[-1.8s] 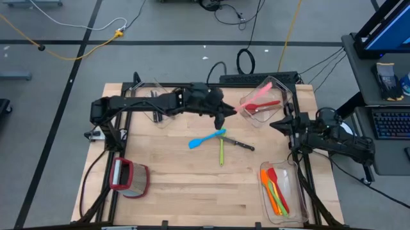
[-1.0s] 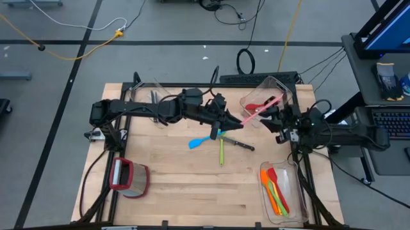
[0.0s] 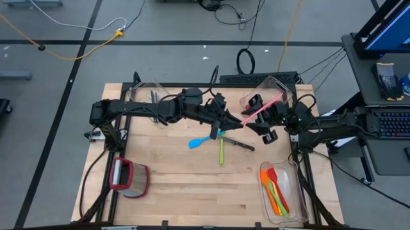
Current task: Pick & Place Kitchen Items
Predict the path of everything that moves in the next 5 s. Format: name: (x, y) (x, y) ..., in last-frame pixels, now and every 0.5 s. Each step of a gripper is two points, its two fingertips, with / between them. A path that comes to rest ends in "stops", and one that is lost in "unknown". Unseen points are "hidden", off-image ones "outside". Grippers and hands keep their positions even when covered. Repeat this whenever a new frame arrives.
pink spatula: (262, 109) (261, 110) (261, 111) (262, 105) (261, 118) (262, 139) (276, 163) (282, 172) (283, 181) (280, 186) (277, 189)
robot's left gripper: (243, 124)/(243, 125) (243, 125)/(242, 127) (242, 118)/(242, 125) (227, 110)/(230, 118) (210, 100)/(216, 108) (212, 98)/(218, 107) (214, 108)/(218, 117) (206, 110)/(209, 120) (189, 111)/(191, 122) (184, 111)/(186, 123) (184, 112)/(186, 123)
robot's right gripper: (246, 124)/(242, 113) (245, 124)/(244, 123) (244, 122)/(243, 121) (248, 112)/(248, 111) (253, 126)/(252, 125) (262, 151)/(262, 152) (283, 175)/(283, 175) (289, 184)/(289, 184) (291, 193)/(292, 193) (287, 198)/(288, 198) (284, 197)/(286, 197)

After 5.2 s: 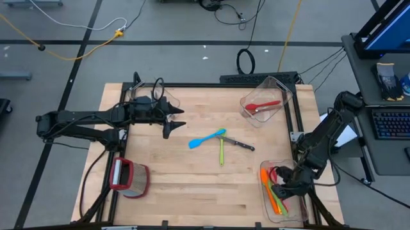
robot's left gripper: (184, 112)/(186, 123) (184, 112)/(186, 123) (184, 112)/(186, 123) (184, 112)/(186, 123) (184, 112)/(186, 122) (185, 116)/(185, 126) (176, 113)/(176, 124) (171, 115)/(171, 127) stops
robot's right gripper: (283, 199)/(285, 199) (291, 215)/(293, 215) (295, 217)/(295, 217) (267, 190)/(267, 190) (245, 157)/(245, 157) (237, 136)/(237, 136) (234, 138)/(234, 135) (242, 139)/(242, 134) (243, 142)/(243, 137) (241, 147)/(241, 142) (239, 147)/(239, 142)

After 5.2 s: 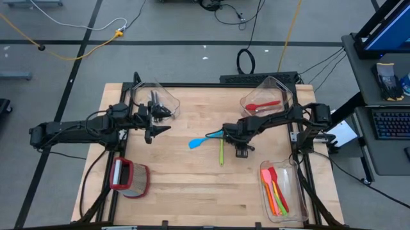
black-handled knife: (235, 142) (238, 145) (233, 144) (227, 140) (226, 129) (210, 111) (207, 92) (210, 85) stops
robot's left gripper: (171, 115)/(171, 127) (171, 116)/(171, 127) (170, 111)/(169, 122) (169, 109)/(167, 120) (169, 107)/(167, 118) (175, 104)/(176, 112) (184, 100)/(186, 109) (196, 95)/(202, 106) (205, 90)/(212, 100) (207, 90)/(214, 101) (208, 92)/(214, 102)
robot's right gripper: (239, 146)/(239, 141) (241, 146)/(241, 145) (239, 151)/(239, 149) (228, 146)/(227, 145) (230, 140)/(228, 138) (207, 117)/(206, 116) (202, 94)/(203, 92) (208, 88)/(209, 87) (208, 86)/(209, 85) (205, 90)/(206, 89) (204, 93)/(206, 91)

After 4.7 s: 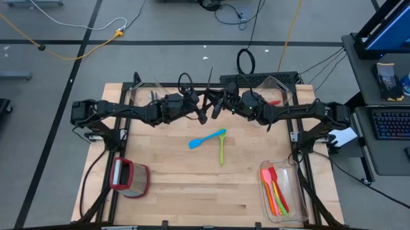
black-handled knife: (208, 87) (210, 87) (206, 86) (197, 83) (175, 79) (162, 87) (154, 94) (153, 100) (154, 103) stops
robot's left gripper: (208, 91)/(214, 101) (209, 95)/(213, 100) (209, 98)/(210, 99) (199, 96)/(200, 97) (176, 93)/(177, 93) (167, 101)/(168, 101) (161, 109)/(162, 109) (161, 112)/(162, 112) (160, 115)/(161, 115) (156, 117)/(157, 116) (155, 116)/(156, 115)
robot's right gripper: (205, 92)/(206, 90) (205, 93)/(206, 91) (204, 94)/(206, 92) (204, 101)/(209, 97) (207, 105)/(211, 101) (217, 105)/(221, 100) (229, 106)/(230, 98) (244, 110)/(246, 102) (248, 113)/(250, 105) stops

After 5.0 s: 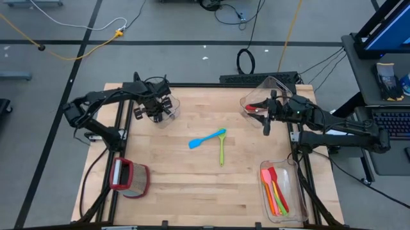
robot's left gripper: (155, 116)/(156, 115) (157, 118)/(160, 117) (156, 119)/(163, 117) (158, 111)/(165, 108) (184, 102)/(189, 102) (198, 126)/(203, 129) (214, 130)/(220, 137) (211, 135)/(215, 142) (209, 134)/(213, 141) (206, 133)/(210, 140) (204, 139)/(207, 144)

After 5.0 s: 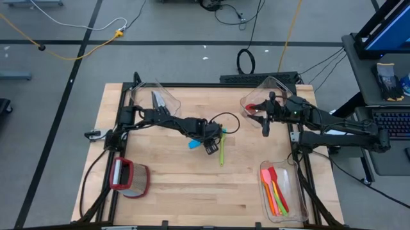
blue spatula: (207, 139) (199, 139) (210, 128) (218, 131) (223, 128) (220, 132) (218, 135) (217, 140) (217, 145) stops
robot's left gripper: (204, 139)/(207, 144) (202, 138)/(203, 139) (212, 126)/(213, 126) (221, 129)/(221, 129) (226, 127)/(226, 127) (224, 131)/(224, 131) (220, 134)/(220, 134) (219, 138)/(219, 138) (220, 143)/(220, 143) (220, 145)/(220, 145) (219, 140)/(222, 141)
robot's right gripper: (247, 115)/(249, 108) (247, 115)/(249, 108) (247, 114)/(248, 107) (245, 120)/(246, 112) (236, 120)/(237, 114) (229, 125)/(228, 120) (224, 126)/(223, 121) (221, 131)/(219, 127) (220, 132)/(219, 129) (221, 135)/(220, 134) (224, 135)/(223, 134)

